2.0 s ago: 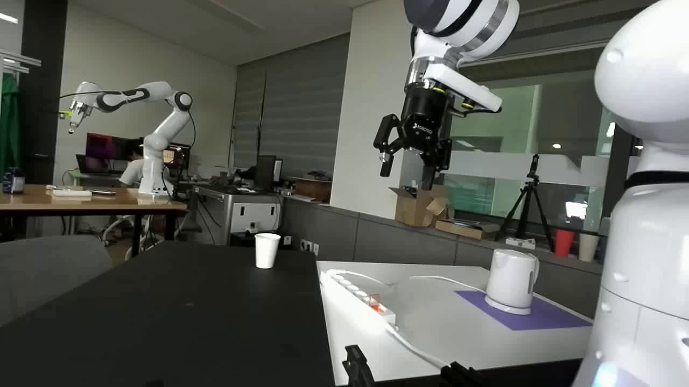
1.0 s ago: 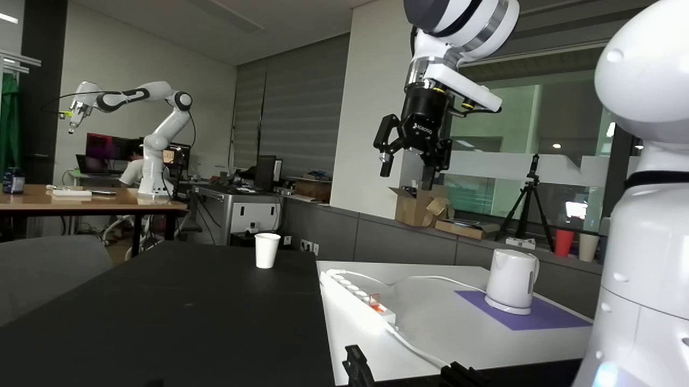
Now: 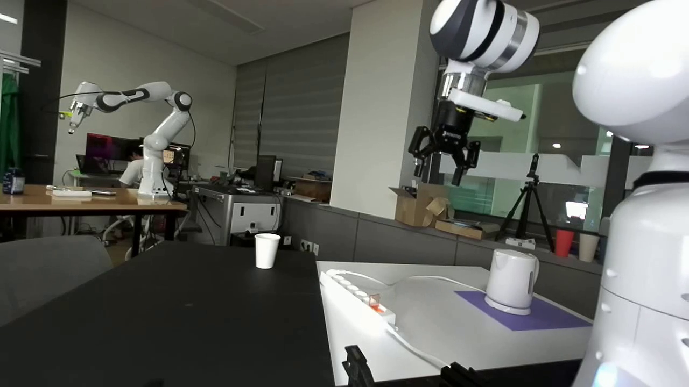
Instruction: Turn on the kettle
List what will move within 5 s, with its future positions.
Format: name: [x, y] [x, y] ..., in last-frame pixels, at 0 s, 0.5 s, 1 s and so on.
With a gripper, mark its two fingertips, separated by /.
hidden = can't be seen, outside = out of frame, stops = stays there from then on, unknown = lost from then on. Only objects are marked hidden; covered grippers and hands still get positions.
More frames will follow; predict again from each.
gripper: [454, 184]/[420, 177] [489, 190]/[455, 183] [497, 189]/[463, 182] [497, 189]/[463, 182] [497, 189]/[463, 182] [508, 185]/[476, 179] [544, 178]/[513, 172] [558, 189]/[529, 181] [564, 205]/[535, 196] [563, 205]/[535, 195] [557, 212]/[532, 202]

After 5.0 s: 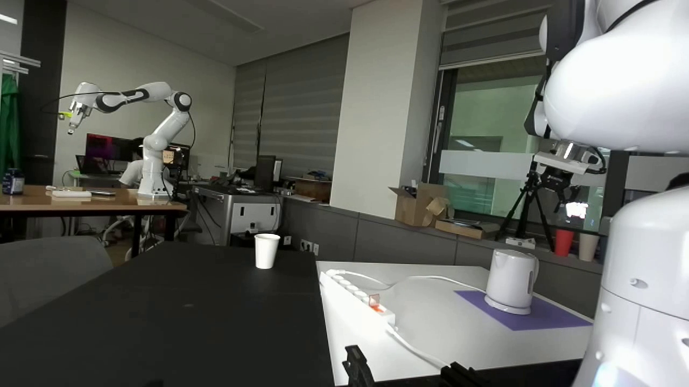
gripper: [557, 212]/[532, 202] [536, 224]/[527, 219] [526, 233]/[526, 233] [532, 246]/[532, 245] [540, 251]/[539, 251] [541, 251]/[541, 251] [539, 254]/[539, 254] [535, 255]/[535, 255] [535, 249]/[534, 249] [539, 224]/[530, 222] [541, 218]/[519, 213]

